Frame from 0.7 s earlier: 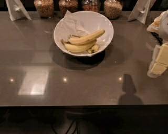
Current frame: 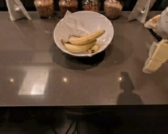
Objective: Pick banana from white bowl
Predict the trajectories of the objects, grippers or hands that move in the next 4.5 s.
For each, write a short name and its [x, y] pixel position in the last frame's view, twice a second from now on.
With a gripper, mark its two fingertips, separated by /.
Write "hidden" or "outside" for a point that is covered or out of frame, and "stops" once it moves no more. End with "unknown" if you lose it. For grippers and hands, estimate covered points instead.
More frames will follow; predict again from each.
yellow banana: [87, 38] [87, 38] [87, 38] [87, 38] [87, 38] [87, 38] [87, 38] [87, 38] [89, 36] [93, 33]
robot gripper: [146, 71]/[145, 26] [131, 61]/[132, 17] [116, 51]/[119, 8] [103, 47]/[103, 9] [96, 45]/[95, 12] [94, 46]/[92, 18] [94, 47]/[91, 25] [94, 44]/[92, 31] [96, 40]/[94, 31] [100, 36]/[98, 27]

